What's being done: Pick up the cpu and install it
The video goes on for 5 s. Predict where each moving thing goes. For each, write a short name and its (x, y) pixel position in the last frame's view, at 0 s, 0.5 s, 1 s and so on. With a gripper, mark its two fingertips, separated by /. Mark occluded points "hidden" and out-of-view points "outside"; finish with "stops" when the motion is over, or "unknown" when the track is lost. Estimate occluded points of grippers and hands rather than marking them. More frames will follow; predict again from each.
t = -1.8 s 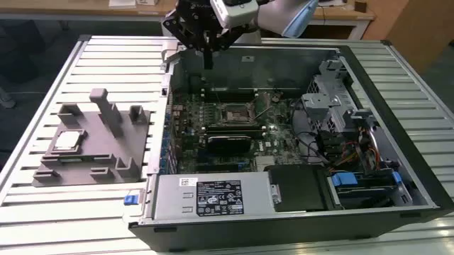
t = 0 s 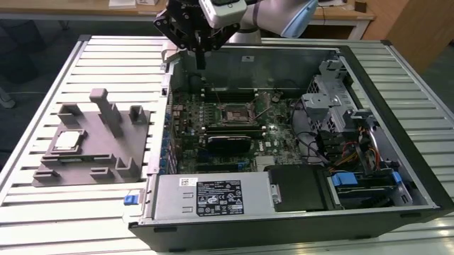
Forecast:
gripper: (202, 73)/(201, 73) (200, 73)/(199, 73) (198, 73)/(198, 73) (196, 73)/(196, 73) (194, 73)/(194, 73) (192, 73)/(192, 73) (190, 73)/(190, 73) (188, 74)/(188, 74) (187, 74)/(187, 74) stops

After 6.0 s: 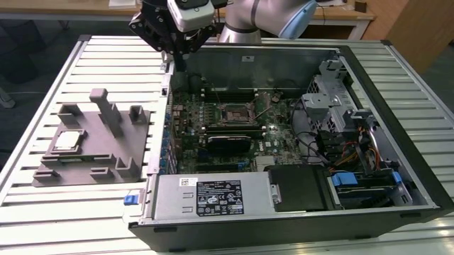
gripper: (182, 75)/(182, 75) (180, 75)/(180, 75) (179, 76)/(178, 76) (177, 76)/(177, 76) (175, 76)/(175, 76) (174, 76)/(173, 76) (172, 77)/(172, 77) (170, 77)/(170, 77) (169, 77)/(168, 77) (167, 78)/(166, 78) (165, 78)/(164, 78)

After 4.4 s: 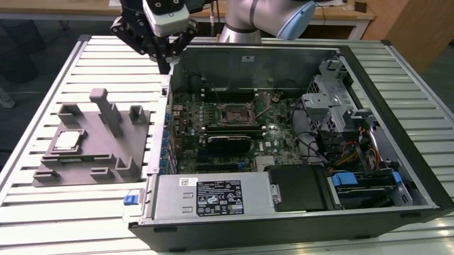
gripper: (167, 78)/(167, 78) (165, 78)/(165, 78) (163, 78)/(163, 78) (161, 79)/(161, 79) (159, 79)/(159, 79) (157, 79)/(157, 79) (155, 80)/(155, 79) (153, 80)/(153, 80) (151, 80)/(150, 80) (146, 80)/(146, 80) (140, 81)/(140, 81)

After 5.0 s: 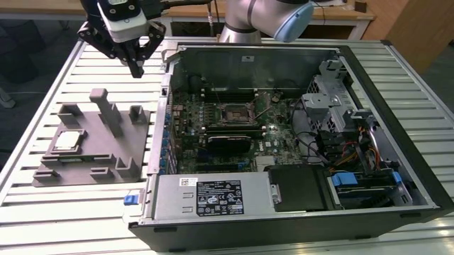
gripper: (140, 81)/(140, 81) (132, 82)/(132, 82) (127, 82)/(127, 82) (123, 83)/(123, 83) (119, 83)/(118, 83) (115, 84)/(115, 84) (111, 84)/(111, 84) (108, 85)/(107, 85) (104, 85)/(104, 85) (101, 86)/(101, 86) (98, 86)/(98, 86)

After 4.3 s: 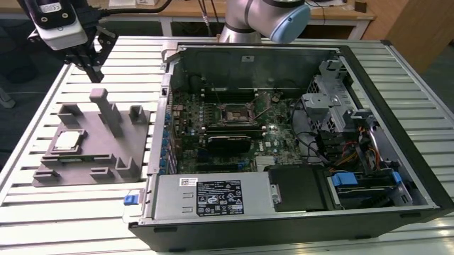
gripper: (102, 86)/(102, 86) (99, 86)/(99, 86) (96, 87)/(96, 87) (90, 87)/(89, 87) (81, 88)/(80, 88) (70, 89)/(70, 89) (60, 89)/(60, 89) (54, 90)/(53, 90) (50, 91)/(49, 91) stops

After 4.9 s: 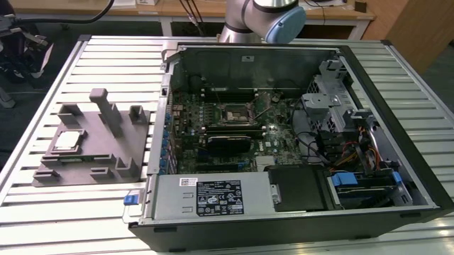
gripper: (48, 92)/(47, 92) (49, 93)/(48, 93) (50, 95)/(50, 95) (54, 98)/(48, 98) (61, 101)/(43, 101) (65, 103)/(37, 103) (67, 105)/(32, 105) (69, 108)/(34, 108) (70, 110)/(36, 110) stops

